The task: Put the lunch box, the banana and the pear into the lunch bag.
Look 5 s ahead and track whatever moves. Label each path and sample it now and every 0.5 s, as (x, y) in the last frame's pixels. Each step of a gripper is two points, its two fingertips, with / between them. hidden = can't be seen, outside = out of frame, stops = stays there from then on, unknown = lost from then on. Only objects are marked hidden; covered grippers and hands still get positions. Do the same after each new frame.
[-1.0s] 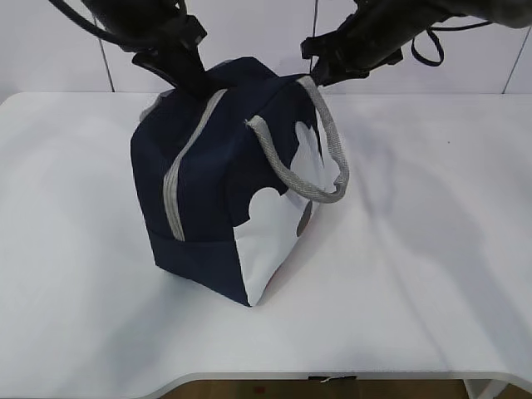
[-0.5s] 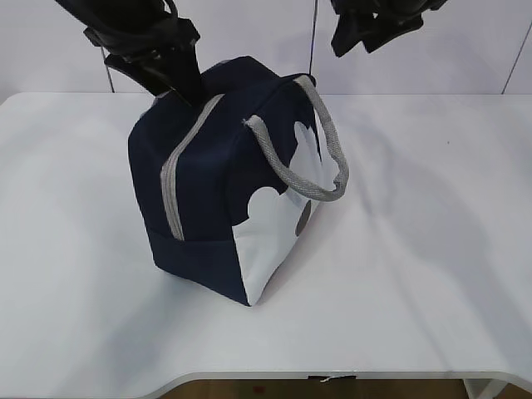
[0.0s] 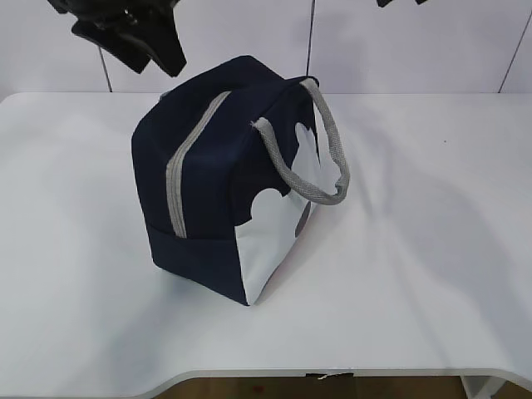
robot's left gripper: (147, 61)/(178, 64) (70, 45)/(103, 51) outside/(2, 51) outside outside stops
robot's right gripper: outside (468, 38)/(509, 33) outside outside outside stops

